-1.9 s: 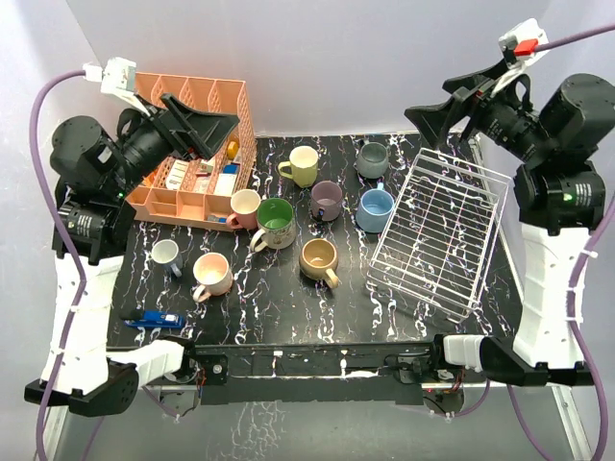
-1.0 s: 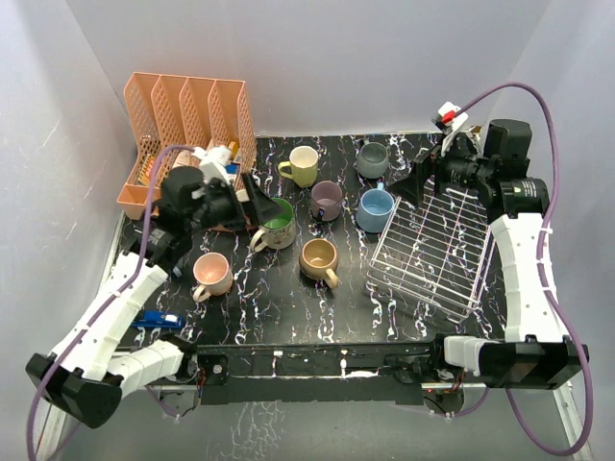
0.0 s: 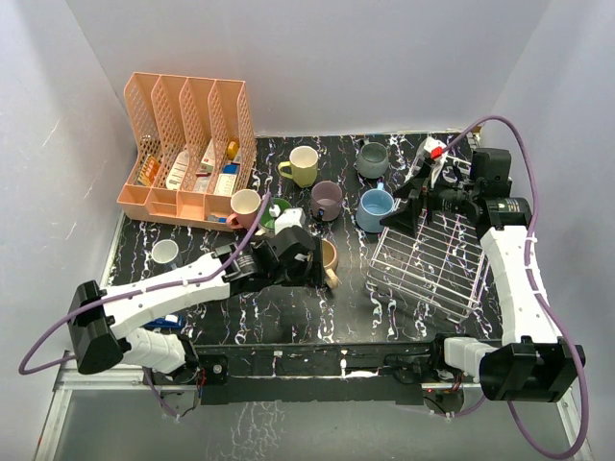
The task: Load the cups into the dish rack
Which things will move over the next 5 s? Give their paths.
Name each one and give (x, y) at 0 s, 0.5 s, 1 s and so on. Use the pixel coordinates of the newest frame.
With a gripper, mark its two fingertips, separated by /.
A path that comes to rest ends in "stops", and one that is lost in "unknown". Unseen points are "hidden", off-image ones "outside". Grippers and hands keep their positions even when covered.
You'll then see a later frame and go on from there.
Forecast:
tan ceramic mug: (319, 261) (319, 261) (319, 260) (320, 256) (310, 256) (312, 252) (317, 250) (320, 253) (321, 252) (315, 243) (320, 215)
robot's left gripper: (295, 274)/(323, 273) (293, 257)/(313, 253) (290, 253)/(303, 250) (298, 255)/(300, 255) (291, 248)/(293, 248) (290, 244)/(292, 245) (293, 247)/(295, 247) (301, 244)/(303, 245) (303, 247)/(304, 247) (295, 237)/(296, 237) (292, 213)/(294, 213)
robot's right gripper: (379, 219)/(392, 193) (375, 226)/(385, 201) (374, 225)/(385, 200) (374, 228)/(384, 202) (373, 216)/(381, 195) (374, 232)/(382, 209) (374, 228)/(379, 207) (374, 230)/(379, 208) (374, 227)/(379, 207) (375, 222)/(376, 206) (356, 233)/(352, 228)

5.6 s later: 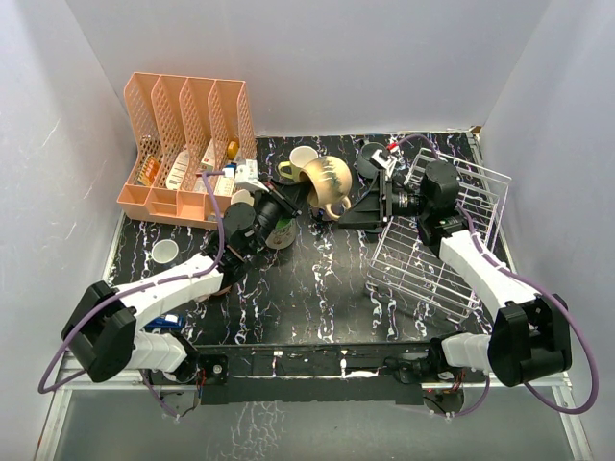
tan ceramic mug: (327, 182) (329, 178) (331, 176) (346, 175) (373, 164) (399, 158) (419, 167) (426, 179) (426, 183) (427, 181) (429, 174)
robot's left gripper: (308, 180)/(310, 180) (310, 174)/(311, 173) (315, 176)/(316, 175) (308, 187)/(319, 185) (285, 200)/(307, 202) (233, 215)/(263, 222) (217, 220)/(249, 230) stops
robot's right gripper: (338, 219)/(336, 225) (332, 200)/(329, 209) (330, 204)/(329, 206) (342, 205)/(341, 207) (364, 199)/(364, 200) (398, 173)/(402, 171) (431, 182)/(436, 180) (440, 189)/(446, 188) (436, 188)/(441, 187) (437, 201)/(445, 198) (434, 203)/(456, 193)

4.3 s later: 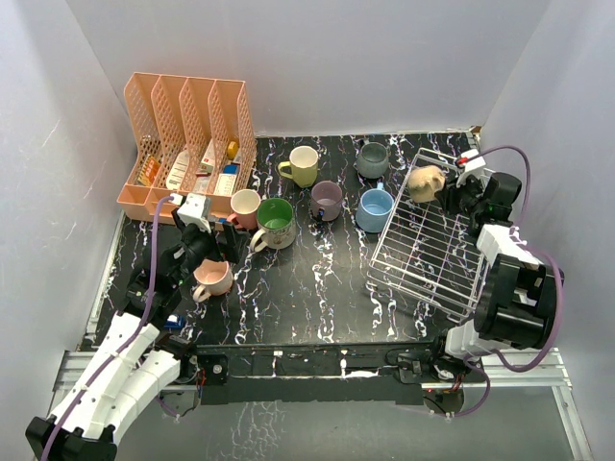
tan ceramic mug: (427, 183) (428, 176) (433, 176) (438, 177) (442, 180) (433, 187) (427, 189) stops
robot's right gripper: (436, 192)/(443, 190) (436, 209)/(449, 203) (437, 169)/(463, 161) (441, 145)/(460, 153) (451, 160)/(457, 162) (440, 170)/(445, 171) (433, 180)/(441, 178) (434, 196)/(453, 187) (426, 166)/(452, 148) (418, 177)/(434, 169) (422, 174)/(426, 172)

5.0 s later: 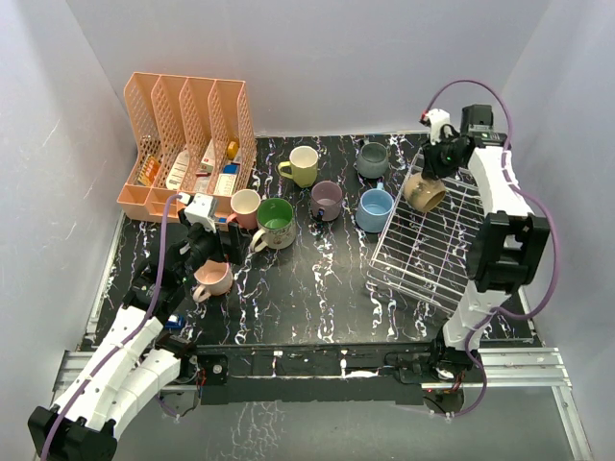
robot's left gripper: (219, 226)/(251, 236) (219, 227)/(251, 236) (220, 228)/(252, 237) (219, 227)/(251, 236) (220, 227)/(252, 237) (220, 227)/(252, 237) (221, 228)/(252, 237) (221, 228)/(253, 238) (230, 228)/(259, 239) (277, 236)/(296, 240) (338, 227)/(363, 234)
robot's right gripper: (424, 174)/(428, 172) (435, 161)/(440, 160) (440, 183)/(446, 182) (445, 190)/(449, 188) (438, 184)/(463, 157) (419, 209)/(416, 176) (400, 212)/(392, 189) (402, 204)/(401, 198) (410, 189)/(412, 183) (416, 179)/(420, 176) (419, 179)/(424, 177)

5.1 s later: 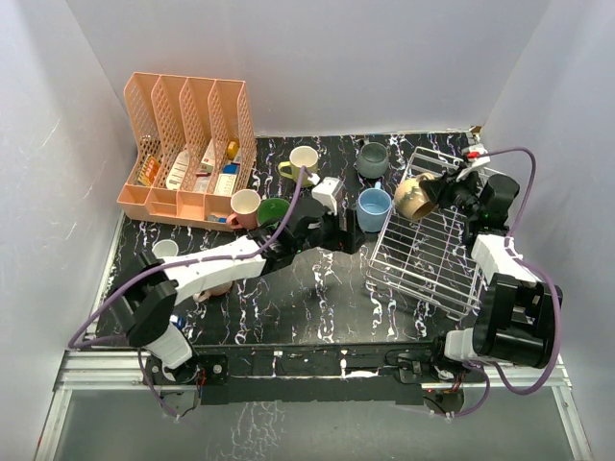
tan ceramic mug: (415, 197) (410, 216) (412, 222) (416, 222) (414, 218) (412, 208) (411, 207) (417, 218) (420, 225) stops
robot's left gripper: (340, 229)/(365, 236) (357, 214)/(379, 223) (374, 211)/(387, 217) (367, 213)/(380, 218) (354, 215)/(368, 221) (351, 218)/(367, 222) (366, 212)/(394, 228) (386, 213)/(405, 242) (400, 212)/(414, 242) (403, 209)/(416, 239) (406, 210)/(417, 238)
robot's right gripper: (421, 181)/(425, 179) (416, 197)/(420, 195) (413, 208)/(418, 204) (416, 199)/(420, 193) (407, 201)/(409, 197) (413, 195)/(416, 190) (416, 191)/(421, 190) (426, 197)/(431, 196) (427, 207)/(432, 208) (426, 211)/(431, 211) (427, 216)/(432, 216)

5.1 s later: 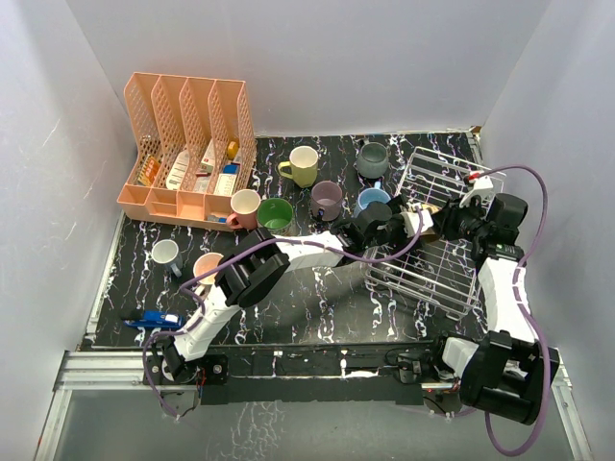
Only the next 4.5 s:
tan ceramic mug: (424, 223) (423, 225) (423, 227) (419, 229) (419, 226) (421, 226) (424, 228) (424, 226) (426, 222) (427, 196)
robot's left gripper: (406, 209)/(417, 237) (408, 209)/(417, 240) (409, 213)/(417, 244) (404, 216)/(412, 249) (401, 204)/(412, 240) (384, 197)/(401, 231) (309, 185)/(335, 205) (253, 232)/(281, 252) (238, 232)/(268, 252) (235, 230)/(266, 251)
robot's right gripper: (427, 218)/(433, 217) (428, 225)/(433, 224) (429, 234)/(434, 232) (430, 238)/(435, 235) (434, 244)/(438, 241) (435, 247)/(442, 241) (440, 236)/(457, 220) (439, 243)/(451, 230) (439, 239)/(443, 235) (442, 206)/(446, 204)

